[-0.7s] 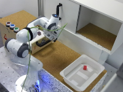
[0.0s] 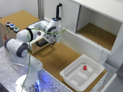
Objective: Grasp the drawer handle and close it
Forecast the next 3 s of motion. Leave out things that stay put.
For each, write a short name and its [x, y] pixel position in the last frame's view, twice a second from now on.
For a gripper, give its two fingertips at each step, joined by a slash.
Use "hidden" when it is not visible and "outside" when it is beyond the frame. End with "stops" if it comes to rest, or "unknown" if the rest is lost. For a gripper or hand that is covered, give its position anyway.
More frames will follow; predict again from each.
wooden drawer with black handle: [36, 39] [36, 38] [34, 37] [30, 34] [26, 32] [25, 31] [25, 31]
gripper: [54, 42]/[50, 39] [52, 43]/[50, 42] [47, 40]/[47, 40] [43, 38]/[43, 38] [37, 35]/[37, 35] [38, 35]/[38, 35] [44, 36]/[41, 35]

